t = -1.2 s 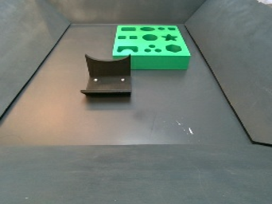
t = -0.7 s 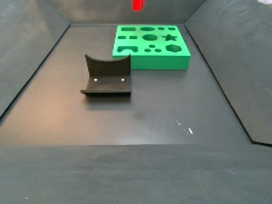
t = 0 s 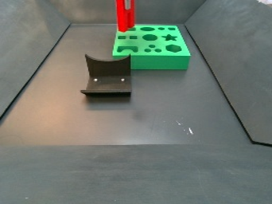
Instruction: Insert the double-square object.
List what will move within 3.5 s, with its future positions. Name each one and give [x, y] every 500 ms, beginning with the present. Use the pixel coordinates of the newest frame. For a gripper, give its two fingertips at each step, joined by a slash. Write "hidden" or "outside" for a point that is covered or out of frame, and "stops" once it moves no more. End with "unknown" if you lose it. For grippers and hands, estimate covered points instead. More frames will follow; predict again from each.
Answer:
red double-square peg: [125, 13] [127, 16] [128, 19] [129, 21] [128, 22] [128, 22] [128, 25] [130, 33]
robot gripper: [128, 9]/[122, 7] [127, 13]/[124, 11] [126, 17]/[125, 14] [125, 19]/[125, 16] [124, 20]/[124, 17] [123, 21]/[124, 18] [124, 24]/[124, 21] [126, 32]/[126, 29]

